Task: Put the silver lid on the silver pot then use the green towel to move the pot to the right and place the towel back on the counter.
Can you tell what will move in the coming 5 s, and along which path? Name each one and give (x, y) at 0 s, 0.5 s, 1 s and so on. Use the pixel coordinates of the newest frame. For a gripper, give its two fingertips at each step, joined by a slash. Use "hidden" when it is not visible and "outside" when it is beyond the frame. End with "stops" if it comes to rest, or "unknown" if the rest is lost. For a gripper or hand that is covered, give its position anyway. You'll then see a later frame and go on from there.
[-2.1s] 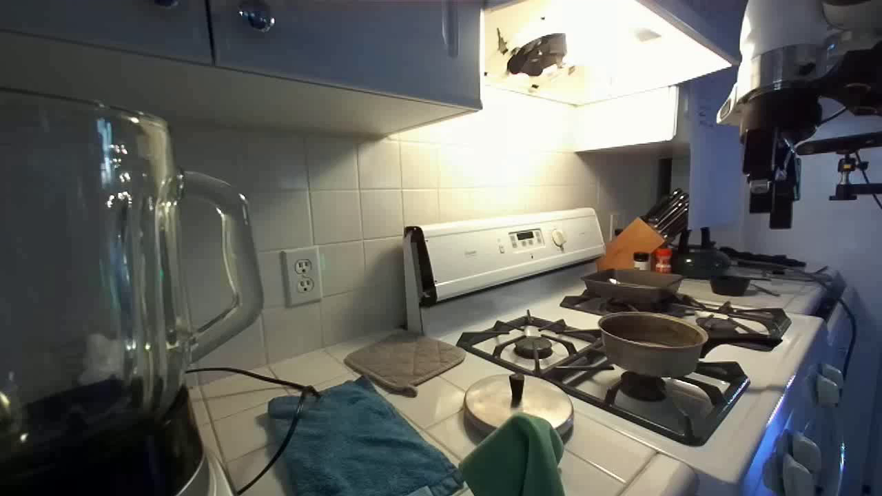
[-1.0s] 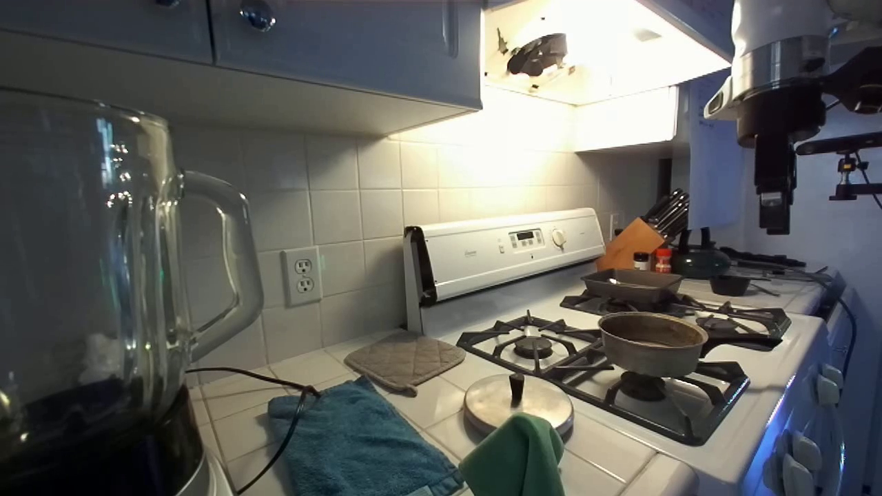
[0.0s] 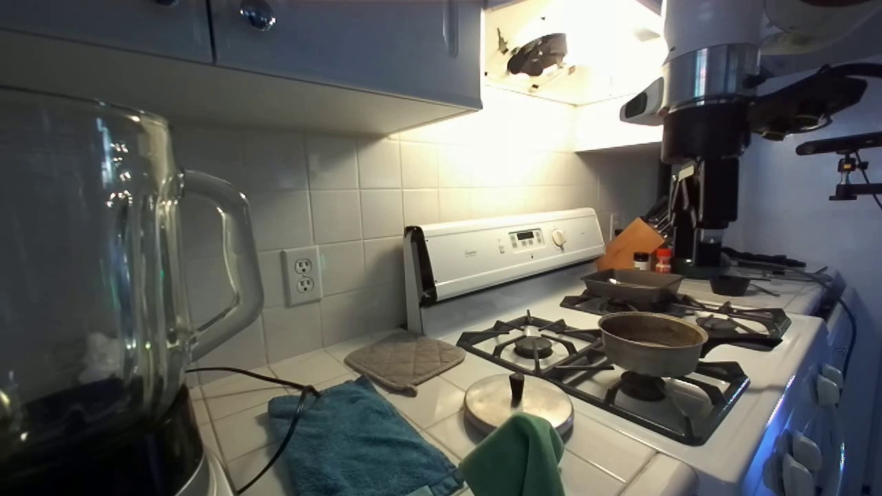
gripper: (684, 257)/(703, 265) (621, 293)/(641, 308) (603, 302)/(621, 318) (586, 299)/(601, 314) (553, 316)/(568, 340) (524, 336)/(540, 368) (506, 348)/(522, 381) (500, 350)/(515, 381) (501, 362)/(515, 394) (504, 365)/(518, 397) (507, 378)/(515, 397)

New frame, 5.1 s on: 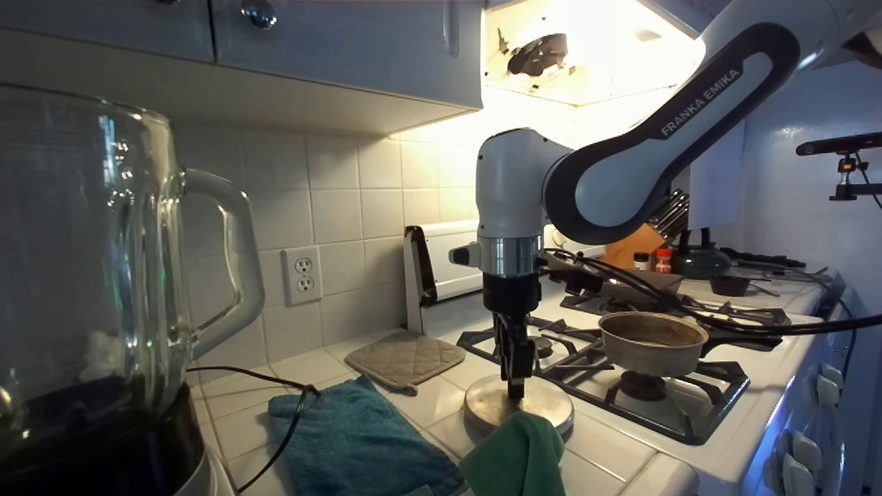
silver lid: (518, 404) (518, 404) (516, 400) (512, 378) (520, 334) (555, 306) (597, 302) (626, 304) (638, 307) (644, 311) (647, 316)
gripper: (508, 379)/(515, 397) (508, 375)/(517, 397) (511, 383)/(514, 392) (503, 364)/(506, 373) (512, 313)/(515, 320) (549, 285)/(551, 291) (593, 286)/(593, 291) (628, 288)/(627, 294) (634, 290)/(633, 295) (640, 296)/(638, 301) (644, 301)/(643, 306)

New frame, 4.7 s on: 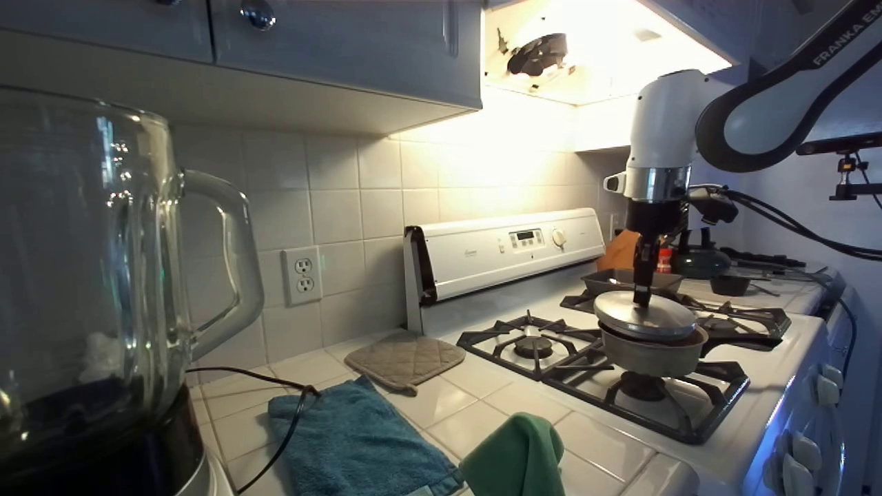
green towel: (515, 462) (515, 462) (515, 462) (515, 462) (515, 462) (515, 462) (515, 462) (515, 462) (515, 462) (514, 458) (528, 422)
gripper: (641, 297)/(640, 303) (645, 302)/(644, 308) (645, 304)/(645, 310) (646, 304)/(645, 313) (633, 292)/(634, 312) (599, 321)/(628, 357) (552, 362)/(590, 403) (524, 404)/(577, 444) (526, 442)/(566, 473) (531, 456)/(541, 464) (546, 407)/(548, 409)

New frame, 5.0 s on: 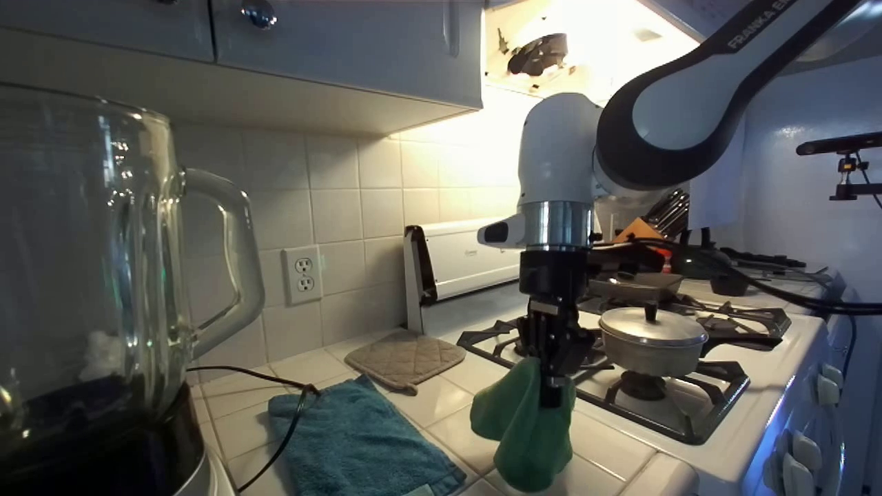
green towel: (528, 422) (590, 362) (673, 342) (738, 331) (748, 310) (745, 300) (744, 296) (745, 292) (744, 296) (740, 303) (738, 310)
gripper: (546, 407)/(548, 409) (602, 350)/(603, 351) (683, 329)/(684, 330) (742, 320)/(741, 321) (747, 297)/(746, 298) (743, 288)/(741, 288) (742, 282)/(739, 282) (743, 278)/(740, 278) (744, 281)/(741, 281) (738, 291)/(735, 291) (735, 298)/(733, 298)

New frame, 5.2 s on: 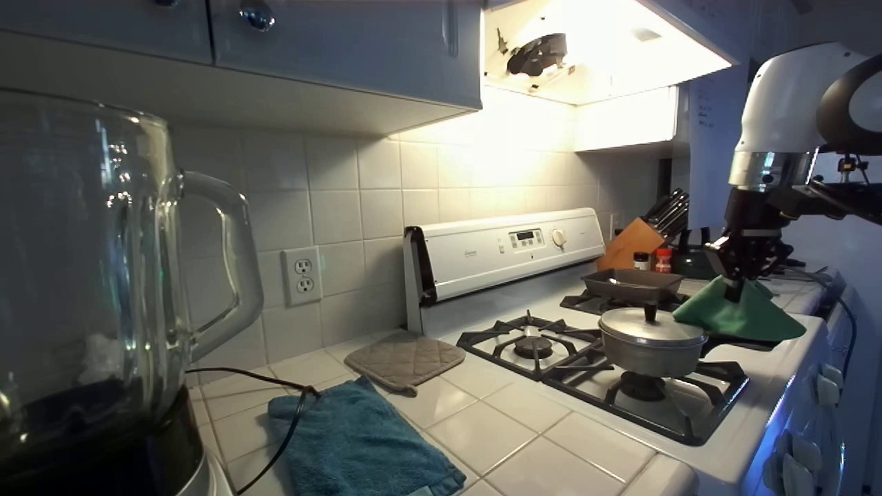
green towel: (737, 313) (737, 316) (739, 323) (740, 344) stops
gripper: (735, 300)/(733, 300) (735, 303)/(729, 303) (746, 301)/(718, 302) (756, 292)/(711, 297) (748, 289)/(717, 301) (740, 300)/(728, 318) (721, 303)/(721, 323) (720, 309)/(728, 329) (722, 317)/(735, 339) (722, 326)/(736, 348) (716, 331)/(730, 353)

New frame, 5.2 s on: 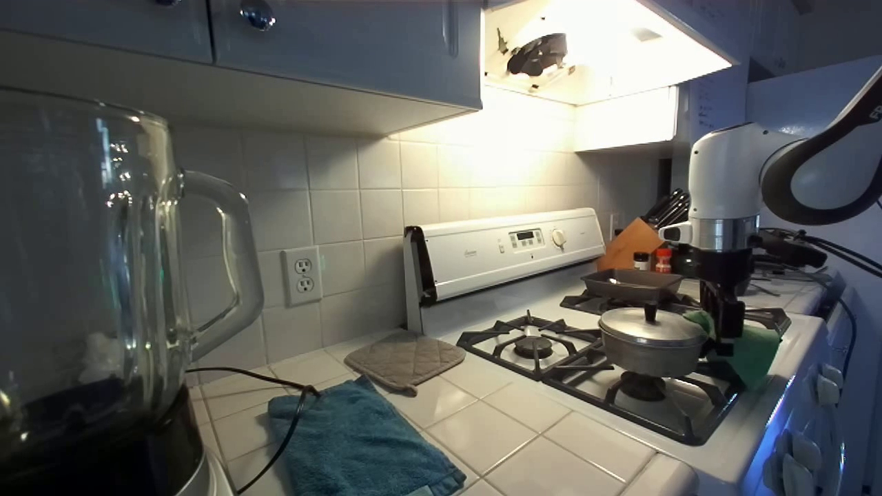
silver lid: (653, 327) (648, 322) (643, 322) (630, 319) (620, 312) (603, 299) (586, 292) (568, 286) (551, 281) (542, 285) (533, 288)
green towel: (739, 346) (737, 347) (732, 345) (719, 338) (706, 330) (687, 321) (667, 315) (647, 308) (627, 302) (615, 305) (605, 307)
silver pot: (659, 344) (653, 342) (647, 341) (635, 339) (625, 332) (609, 318) (591, 311) (574, 306) (557, 300) (547, 303) (539, 306)
gripper: (713, 336)/(724, 355) (710, 346)/(715, 354) (706, 346)/(711, 353) (691, 339)/(695, 346) (680, 331)/(684, 338) (662, 320)/(665, 327) (645, 307)/(648, 314) (624, 298)/(625, 304) (607, 301)/(608, 307) (592, 304)/(592, 310) (587, 306)/(586, 312)

